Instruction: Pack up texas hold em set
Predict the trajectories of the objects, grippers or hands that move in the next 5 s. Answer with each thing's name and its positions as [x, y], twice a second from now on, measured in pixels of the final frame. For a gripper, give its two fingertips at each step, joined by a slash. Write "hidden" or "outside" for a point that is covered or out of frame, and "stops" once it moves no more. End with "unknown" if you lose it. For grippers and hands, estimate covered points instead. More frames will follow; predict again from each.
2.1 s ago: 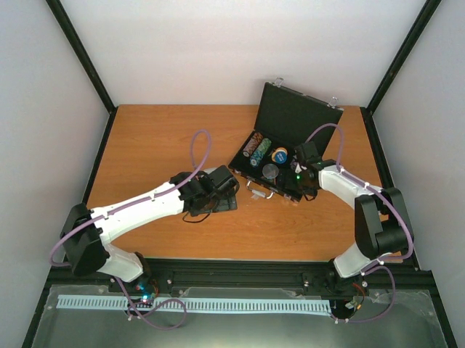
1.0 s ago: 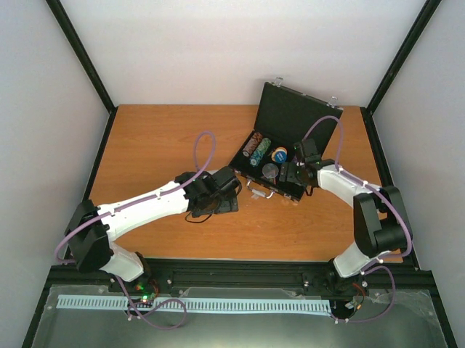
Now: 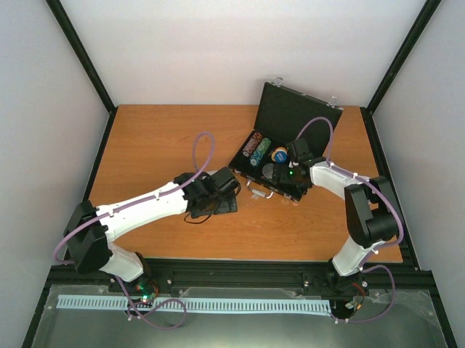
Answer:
black poker case: [286, 141] [286, 141] [286, 141] [286, 141] [286, 141] [285, 142] [282, 147] [278, 155] [274, 163] stops
robot's left gripper: [204, 209]/[232, 205] [199, 212]/[228, 207] [200, 212]/[228, 208] [200, 212]/[228, 209] [202, 213]/[230, 211] [204, 212]/[232, 211] [201, 210]/[229, 208] [189, 214]/[217, 211] [201, 214]/[227, 207] [213, 193]/[233, 179] [240, 165]/[240, 165]
robot's right gripper: [274, 177]/[298, 180] [277, 170]/[302, 172] [281, 126]/[309, 128] [303, 90]/[329, 97] [323, 86]/[349, 94] [316, 95]/[340, 103] [307, 116]/[331, 123] [288, 143]/[314, 148] [277, 156]/[298, 158] [273, 152]/[273, 152] [272, 155]/[272, 155]

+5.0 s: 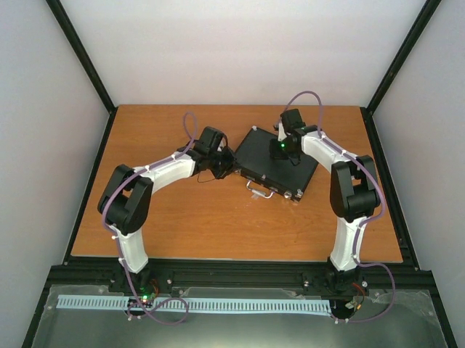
robot's left gripper: [239, 166]/[239, 166] [237, 173]/[237, 173] [234, 185]/[234, 185] [238, 163]/[238, 163] [238, 173]/[238, 173] [236, 181]/[236, 181] [227, 184]/[227, 184] [233, 179]/[233, 179] stops

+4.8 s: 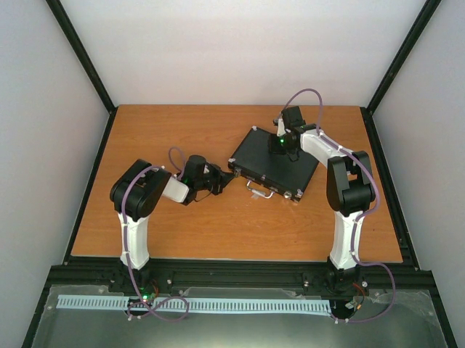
black poker case: [274, 163] [274, 162] [275, 160] [278, 156] stops
robot's left gripper: [234, 176]/[234, 176] [234, 175]/[234, 175] [235, 169]/[235, 169] [237, 161]/[237, 161] [233, 164]/[233, 164] [235, 159]/[235, 159] [235, 157]/[235, 157] [217, 175]/[223, 168] [260, 181]/[260, 181] [275, 183]/[275, 183] [282, 184]/[282, 184]
robot's right gripper: [269, 150]/[269, 150] [269, 149]/[269, 149] [268, 147]/[268, 147] [268, 147]/[268, 147] [268, 147]/[268, 147] [267, 147]/[267, 147] [267, 147]/[267, 147] [267, 148]/[267, 148] [268, 151]/[268, 151] [276, 152]/[276, 152] [279, 152]/[279, 152]

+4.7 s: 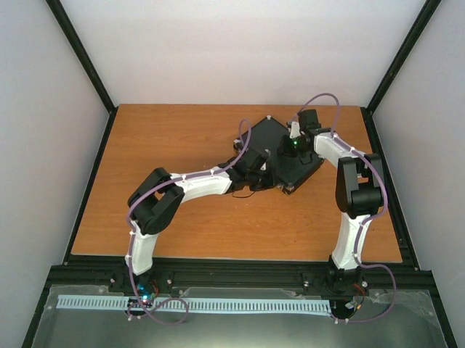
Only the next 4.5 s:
robot's left gripper: [280, 183]/[280, 183] [278, 192]/[278, 192] [273, 199]/[273, 199] [267, 203]/[267, 203] [278, 198]/[278, 198] [278, 194]/[278, 194] [276, 191]/[276, 191] [281, 188]/[281, 188] [272, 184]/[274, 183] [240, 179]/[263, 173]
robot's right gripper: [279, 152]/[279, 152] [279, 152]/[279, 152] [279, 152]/[279, 152] [279, 152]/[279, 152] [279, 152]/[279, 152] [279, 152]/[279, 152] [279, 152]/[279, 152] [281, 150]/[281, 150] [281, 150]/[281, 150] [279, 149]/[290, 151]

